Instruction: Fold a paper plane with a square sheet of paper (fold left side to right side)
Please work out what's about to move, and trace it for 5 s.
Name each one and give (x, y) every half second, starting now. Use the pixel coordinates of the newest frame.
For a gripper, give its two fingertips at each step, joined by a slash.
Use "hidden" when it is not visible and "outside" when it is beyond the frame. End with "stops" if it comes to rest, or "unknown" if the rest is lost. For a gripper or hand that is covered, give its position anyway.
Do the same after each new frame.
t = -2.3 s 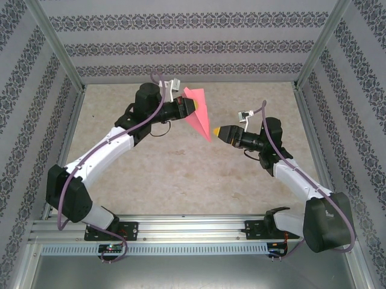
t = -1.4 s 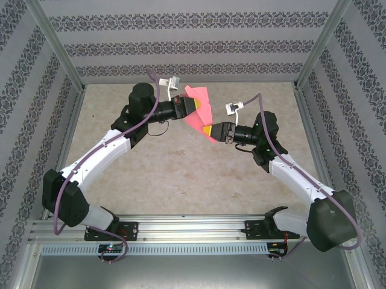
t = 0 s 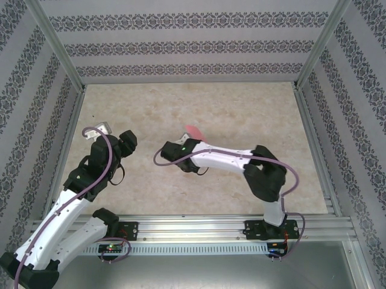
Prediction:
pink folded paper: (195, 143) (195, 149) (195, 154) (196, 155) (196, 156) (198, 155) (200, 153) (201, 153) (202, 155) (204, 160) (205, 161)
robot's left gripper: (116, 142)/(130, 134) (118, 145)/(132, 137) (143, 146)/(156, 139) (173, 151)/(182, 146) (185, 147)/(189, 144) (192, 144)/(192, 144) (196, 141)/(196, 140) (197, 141)/(197, 141) (195, 142)/(196, 142) (177, 143)/(186, 142) (198, 174)/(209, 179)
robot's right gripper: (206, 151)/(206, 150) (196, 166)/(200, 159) (199, 163)/(213, 155) (214, 151)/(226, 152) (215, 150)/(226, 153) (214, 151)/(221, 154) (209, 145)/(213, 148) (209, 146)/(211, 148) (210, 149)/(210, 149) (212, 153)/(212, 153) (215, 156)/(215, 156)

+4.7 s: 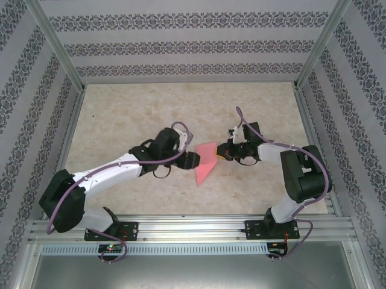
robot's left gripper: (188, 157)/(198, 159) (204, 174)/(215, 180) (200, 175)/(211, 182) (200, 177)/(207, 181) (204, 178)/(205, 179) (202, 176)/(202, 176) (201, 176)/(201, 176) (203, 173)/(203, 173) stops
robot's right gripper: (214, 154)/(214, 154) (215, 157)/(215, 157) (215, 157)/(215, 157) (215, 158)/(215, 158) (216, 155)/(219, 158) (225, 145)/(231, 150) (216, 159)/(221, 161) (207, 163)/(212, 166) (206, 164)/(211, 166) (203, 163)/(208, 165) (202, 164)/(205, 166)

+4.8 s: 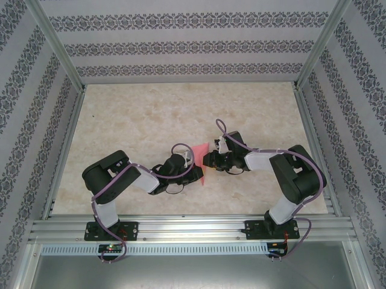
robot's left gripper: (203, 173)/(204, 173) (202, 173)/(205, 172) (191, 163)/(195, 160) (195, 155)/(200, 152) (198, 155)/(202, 153) (199, 158)/(202, 156) (200, 157)/(200, 157) (197, 157)/(197, 157) stops

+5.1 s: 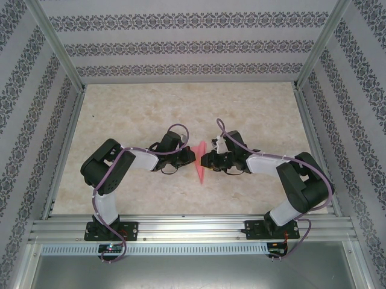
robot's left gripper: (195, 158)/(195, 158) (195, 159)/(195, 159) (195, 159)/(195, 159) (195, 159)/(195, 159) (195, 159)/(195, 159) (195, 159)/(195, 158) (195, 159)/(195, 158) (195, 159)/(195, 159) (194, 158)/(195, 158) (189, 162)/(192, 160) (199, 176)/(202, 175)
robot's right gripper: (199, 164)/(201, 166) (197, 170)/(199, 171) (197, 172)/(199, 173) (196, 173)/(199, 175) (195, 175)/(198, 176) (196, 178)/(199, 179) (199, 153)/(201, 154) (199, 159)/(201, 160) stops

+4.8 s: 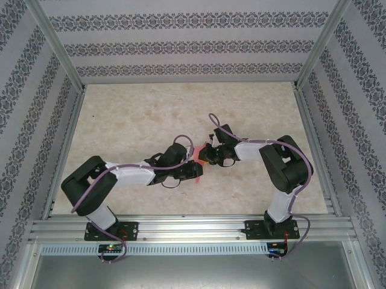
robot's left gripper: (199, 173)/(202, 172) (199, 177)/(202, 176) (199, 178)/(201, 177) (198, 178)/(200, 178) (198, 178)/(200, 178) (199, 178)/(201, 177) (199, 178)/(200, 178) (198, 184)/(200, 184) (192, 189)/(194, 188) (201, 179)/(203, 178) (200, 180)/(202, 179)
robot's right gripper: (199, 159)/(201, 160) (199, 159)/(201, 160) (199, 159)/(201, 160) (202, 152)/(204, 153) (210, 138)/(212, 139) (200, 149)/(202, 150) (198, 159)/(201, 161) (198, 160)/(201, 161) (198, 159)/(201, 160) (199, 158)/(201, 159) (203, 154)/(205, 155)

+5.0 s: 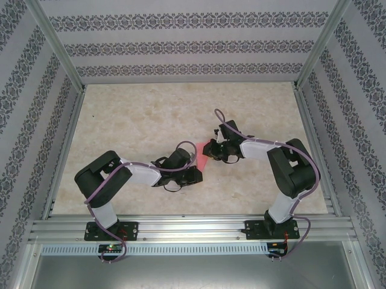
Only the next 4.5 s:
pink folded paper: (202, 158) (203, 157) (203, 157) (204, 155) (206, 153) (206, 153) (209, 156) stops
robot's left gripper: (200, 180)/(202, 179) (200, 180)/(202, 179) (200, 180)/(201, 179) (200, 180)/(201, 179) (195, 179)/(198, 178) (173, 161)/(183, 159) (168, 164)/(178, 162) (167, 164)/(178, 162) (157, 161)/(177, 158) (155, 162)/(175, 159)
robot's right gripper: (203, 154)/(205, 155) (199, 167)/(201, 168) (199, 168)/(200, 169) (203, 161)/(205, 162) (210, 153)/(214, 155) (203, 156)/(213, 157) (219, 160)/(221, 160) (226, 154)/(234, 155) (206, 161)/(219, 161) (201, 163)/(215, 161)

